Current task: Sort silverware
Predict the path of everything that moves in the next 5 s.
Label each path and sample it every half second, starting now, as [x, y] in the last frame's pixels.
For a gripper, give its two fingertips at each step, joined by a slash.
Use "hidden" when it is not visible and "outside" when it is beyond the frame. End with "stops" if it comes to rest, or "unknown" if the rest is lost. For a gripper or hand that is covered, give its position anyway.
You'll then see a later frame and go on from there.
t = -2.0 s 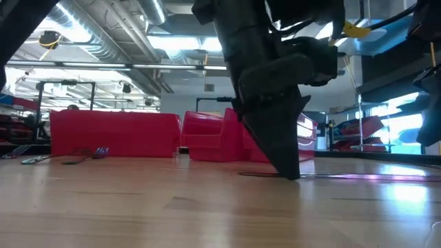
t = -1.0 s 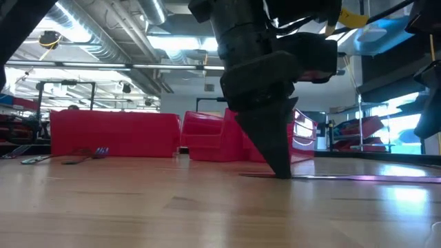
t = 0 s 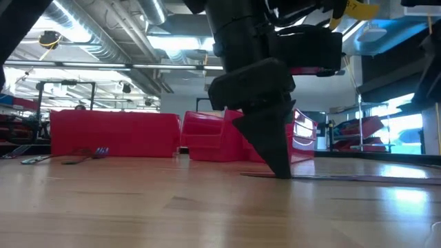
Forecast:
robot's left gripper: [277, 183]/[277, 186] [275, 171]/[275, 178] [277, 179]/[273, 186] [265, 205]/[259, 210] [265, 204]/[263, 209] [268, 203]/[268, 210] [266, 212]/[263, 220] [263, 214]/[261, 218] [263, 213]/[262, 217] [267, 207]/[266, 210] [289, 181]/[288, 185]
robot's right gripper: [432, 103]/[417, 106] [432, 102]/[415, 105] [432, 103]/[415, 105] [430, 102]/[413, 105] [430, 102]/[414, 105] [430, 102]/[413, 105] [430, 102]/[413, 104] [430, 102]/[413, 105] [435, 132]/[419, 134] [420, 122]/[407, 128] [435, 122]/[422, 131]

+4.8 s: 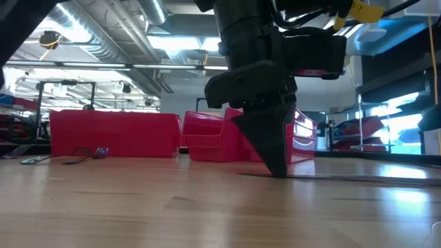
iridescent table knife: [350, 177] [362, 178] stops
robot's left gripper: [274, 198]/[273, 201] [298, 174]/[298, 181] [294, 187]/[295, 195] [294, 192]/[294, 194] [295, 192]/[295, 194] [298, 192]/[298, 193] [298, 193]/[298, 194] [298, 193]/[298, 195] [299, 194]/[299, 195] [299, 193]/[299, 195] [309, 174]/[309, 176]
robot's right gripper: [435, 122]/[422, 130] outside/[430, 149] outside/[433, 188] [440, 201]/[428, 196] outside/[437, 200] outside/[433, 199] outside/[437, 201] stops

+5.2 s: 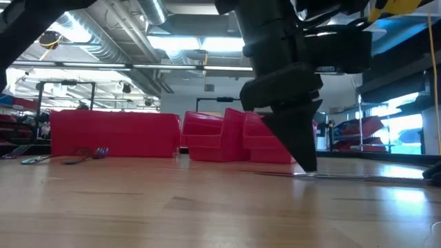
iridescent table knife: [364, 178] [364, 178] [364, 178] [363, 177] [361, 167] [355, 133] [345, 95] [312, 61] [276, 56] [274, 56] [271, 64]
robot's left gripper: [309, 166]/[309, 168] [321, 80]/[322, 81] [312, 56]/[313, 57] [271, 8]/[271, 8] [229, 25]/[229, 25] [188, 76]/[188, 76] [184, 82]/[184, 82] [170, 87]/[170, 87] [167, 100]/[167, 100] [152, 102]/[152, 102] [151, 108]/[151, 108]
robot's right gripper: outside/[438, 203] outside/[438, 202] outside/[438, 201] outside/[437, 195] [436, 178]/[432, 178] [419, 139]/[416, 140] [411, 98]/[408, 101] [340, 59]/[340, 61] [282, 48]/[284, 50] [273, 55]/[275, 57] [263, 53]/[265, 55]

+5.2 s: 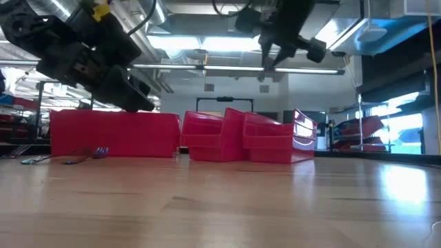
iridescent table knife: [266, 70] [279, 98] hidden hidden hidden hidden hidden hidden hidden hidden hidden
robot's left gripper: [153, 110]/[153, 110] [154, 111]/[154, 111] [151, 115]/[151, 115] [146, 122]/[146, 122] [147, 122]/[147, 122] [153, 117]/[153, 117] [155, 116]/[155, 116] [160, 116]/[160, 116] stops
robot's right gripper: [263, 64]/[266, 65] [280, 99]/[282, 99] [283, 113]/[287, 114] [282, 120]/[288, 120] [280, 116]/[288, 117] [282, 85]/[284, 84] [321, 84]/[321, 84] [405, 111]/[405, 111] [433, 150]/[433, 150] outside outside

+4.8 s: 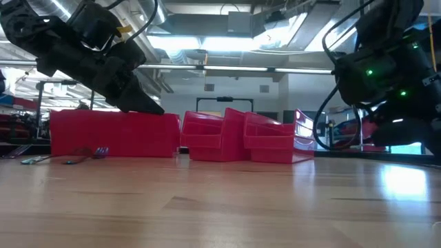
iridescent table knife: hidden [435, 168] [420, 167] [412, 166] [403, 166] [373, 166] [337, 169] [334, 169] [340, 169] [354, 169] [358, 169]
robot's left gripper: [163, 115]/[163, 115] [164, 115]/[164, 115] [158, 122]/[158, 122] [152, 131]/[152, 131] [147, 136]/[147, 136] [147, 136]/[147, 136] [147, 135]/[147, 135] [147, 135]/[147, 135] [144, 139]/[144, 139] [140, 143]/[140, 143] [139, 143]/[139, 143]
robot's right gripper: outside outside [430, 166]/[430, 166] [413, 161]/[413, 161] [403, 165]/[403, 165] [378, 167]/[378, 167] [343, 165]/[343, 165] [316, 141]/[316, 141] [323, 177]/[323, 177] [418, 165]/[418, 165] [407, 128]/[410, 129]

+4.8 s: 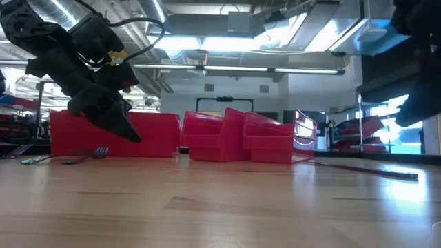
robot's right gripper: [399, 129]/[399, 129] [413, 129]/[428, 137] [353, 121]/[377, 136] [388, 167]/[402, 161] [361, 165]/[387, 163] [343, 143]/[377, 151] [336, 164]/[368, 167] [334, 173]/[363, 170] [336, 175]/[366, 176] [336, 176]/[366, 176] [347, 180]/[380, 178]

